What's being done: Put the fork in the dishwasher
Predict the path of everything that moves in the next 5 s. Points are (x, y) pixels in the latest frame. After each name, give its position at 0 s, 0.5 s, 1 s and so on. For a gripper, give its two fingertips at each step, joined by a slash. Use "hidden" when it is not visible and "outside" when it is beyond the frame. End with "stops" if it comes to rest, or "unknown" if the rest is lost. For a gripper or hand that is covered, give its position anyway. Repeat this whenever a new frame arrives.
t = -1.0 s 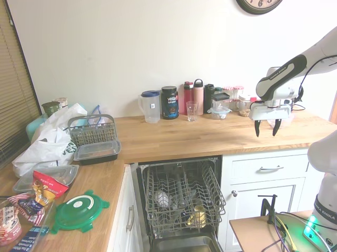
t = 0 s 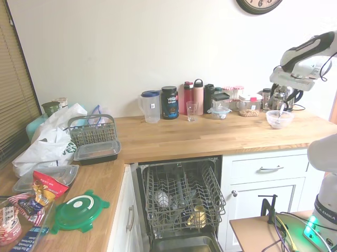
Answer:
metal fork with white handle: (280, 114) (280, 114) (280, 114) (280, 114) (280, 114) (279, 114) (281, 104) (276, 99) (244, 137) (233, 156) (214, 171)
gripper: (286, 102)/(271, 98) (286, 105)/(272, 101) (285, 107)/(272, 104) (286, 110)/(274, 106) (285, 110)/(277, 108) (280, 109)/(278, 108) (283, 98)/(283, 98) (276, 89)/(275, 89) (244, 122)/(243, 122) (229, 141)/(229, 141) (210, 156)/(210, 157)

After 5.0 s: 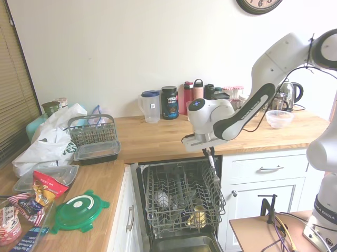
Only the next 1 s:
metal fork with white handle: (214, 171) (200, 188) (197, 198)
gripper: (210, 156)/(210, 157) (197, 179)/(197, 179) (192, 180)/(192, 180)

